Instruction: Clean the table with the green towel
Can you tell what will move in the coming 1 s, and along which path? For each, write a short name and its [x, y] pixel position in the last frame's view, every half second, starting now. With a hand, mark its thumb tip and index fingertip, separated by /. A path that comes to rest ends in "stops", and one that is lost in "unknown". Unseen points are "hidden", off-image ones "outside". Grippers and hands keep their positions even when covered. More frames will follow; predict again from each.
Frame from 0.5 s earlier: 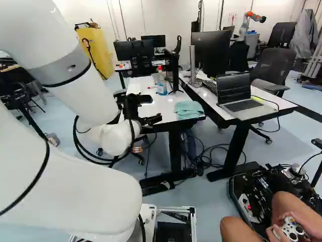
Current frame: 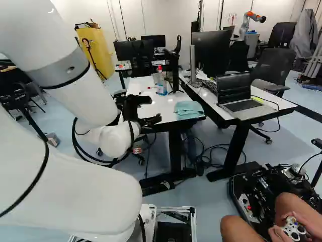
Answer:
human hand on the right: [293, 212]/[281, 218] [294, 219]/[280, 218] [295, 222]/[279, 219]

